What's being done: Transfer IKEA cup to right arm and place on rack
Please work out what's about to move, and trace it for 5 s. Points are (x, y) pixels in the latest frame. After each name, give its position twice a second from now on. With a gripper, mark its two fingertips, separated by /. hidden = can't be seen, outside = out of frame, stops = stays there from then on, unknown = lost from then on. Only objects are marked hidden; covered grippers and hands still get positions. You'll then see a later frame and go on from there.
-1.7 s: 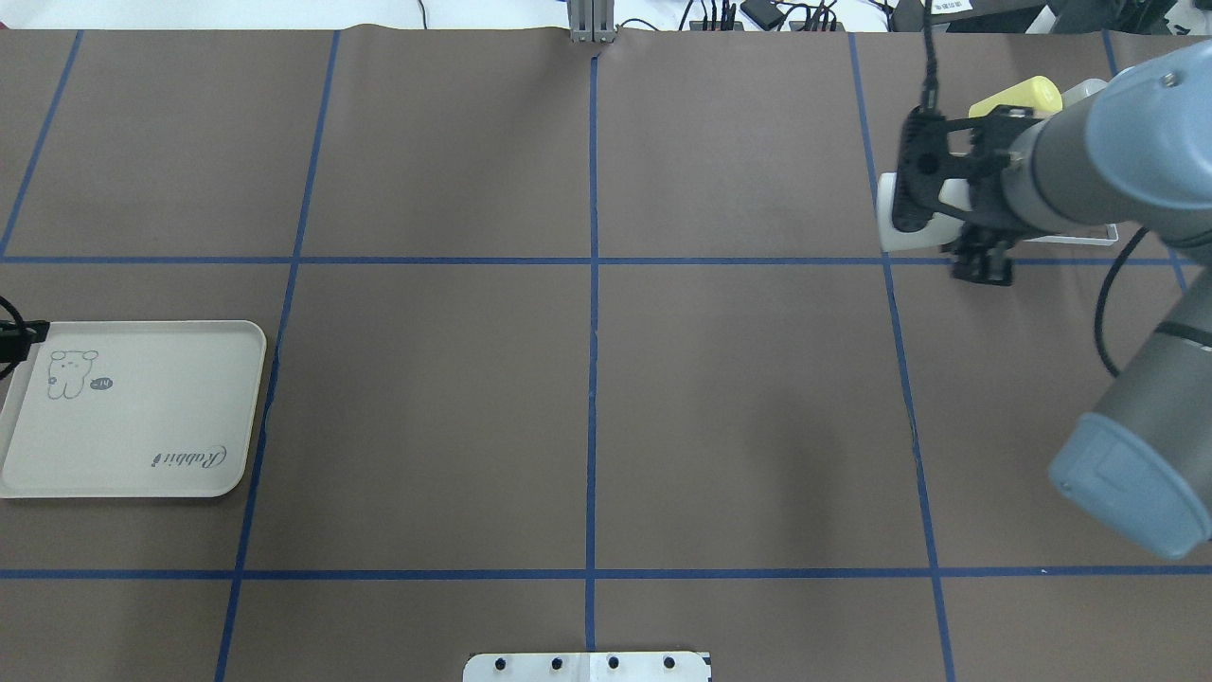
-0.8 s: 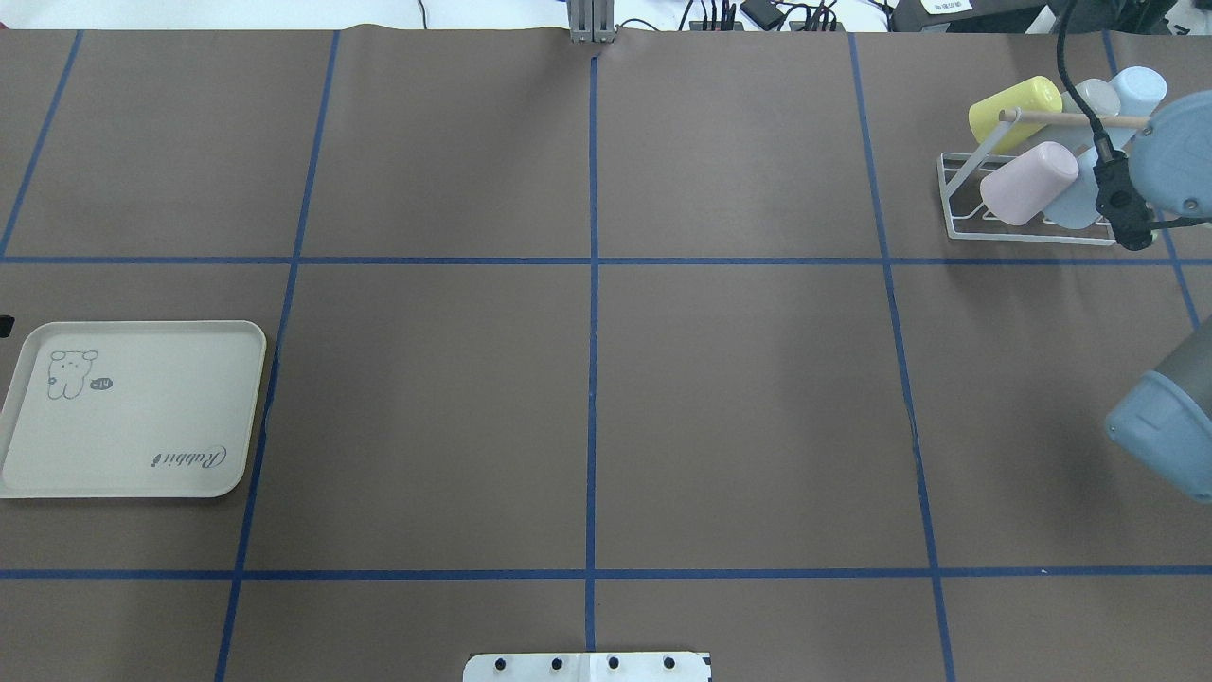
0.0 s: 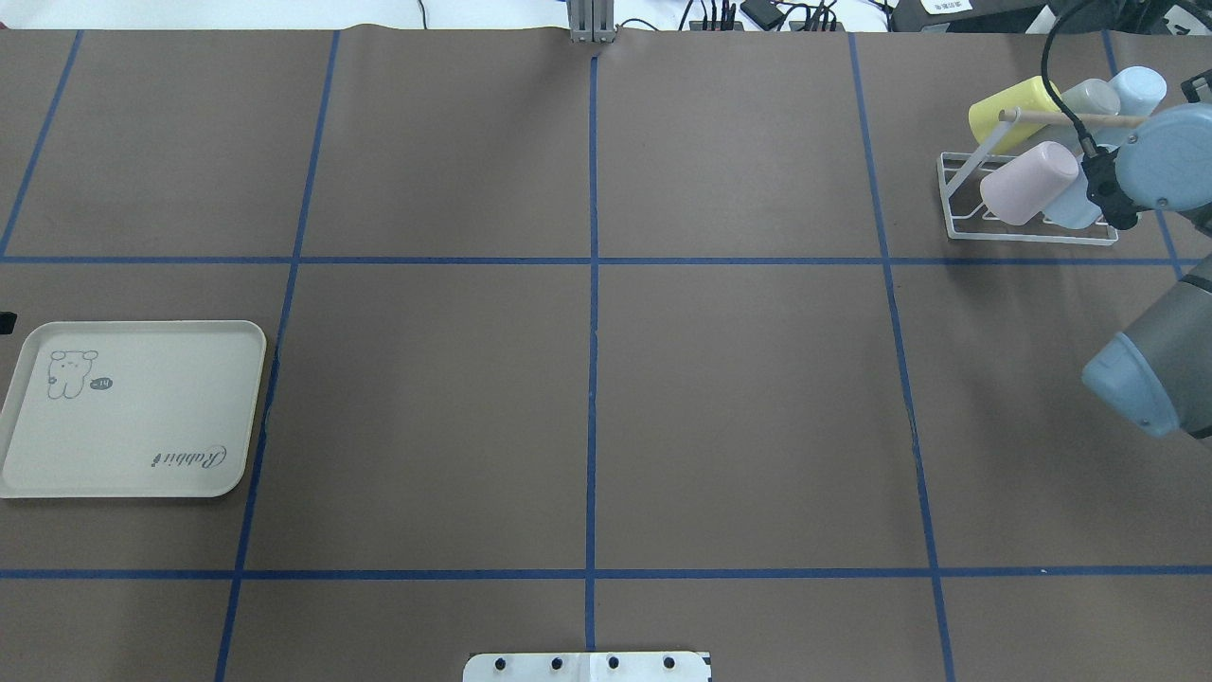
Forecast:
robot's left gripper: outside/(10, 323) outside/(8, 323) outside/(7, 323) outside/(7, 323) outside/(7, 323) outside/(6, 324) outside/(7, 323) outside/(8, 321) outside/(13, 329) outside outside
robot's right gripper: outside outside outside outside/(1210, 114) outside/(1199, 112) outside/(1194, 106) outside outside outside outside outside

